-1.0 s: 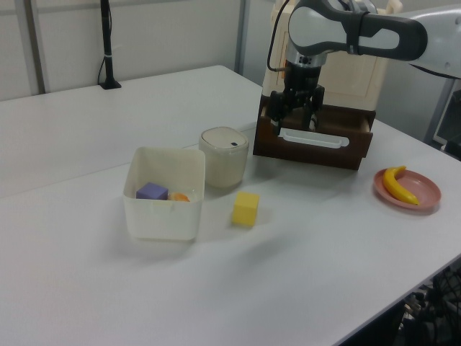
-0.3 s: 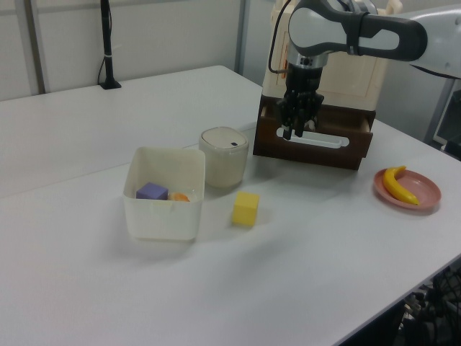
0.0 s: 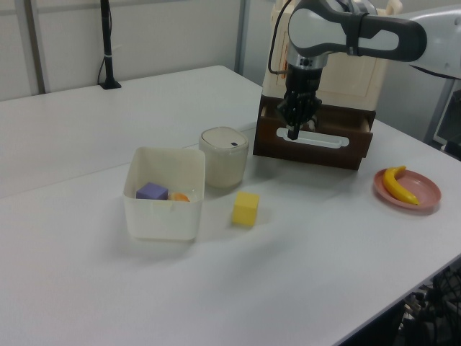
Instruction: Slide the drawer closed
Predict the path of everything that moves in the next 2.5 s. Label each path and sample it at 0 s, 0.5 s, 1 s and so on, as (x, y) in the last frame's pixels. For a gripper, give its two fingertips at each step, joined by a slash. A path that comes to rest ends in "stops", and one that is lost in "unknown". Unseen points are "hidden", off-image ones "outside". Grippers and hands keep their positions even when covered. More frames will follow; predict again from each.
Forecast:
dark brown drawer with white handle: (315, 133) (315, 133) (315, 132) (316, 126) (316, 121) (316, 121)
black robot gripper: (291, 139)/(295, 139) (295, 150)/(298, 150) (297, 149)/(300, 149) (303, 141)/(306, 141) (307, 129)/(309, 129) (308, 120)/(310, 120)

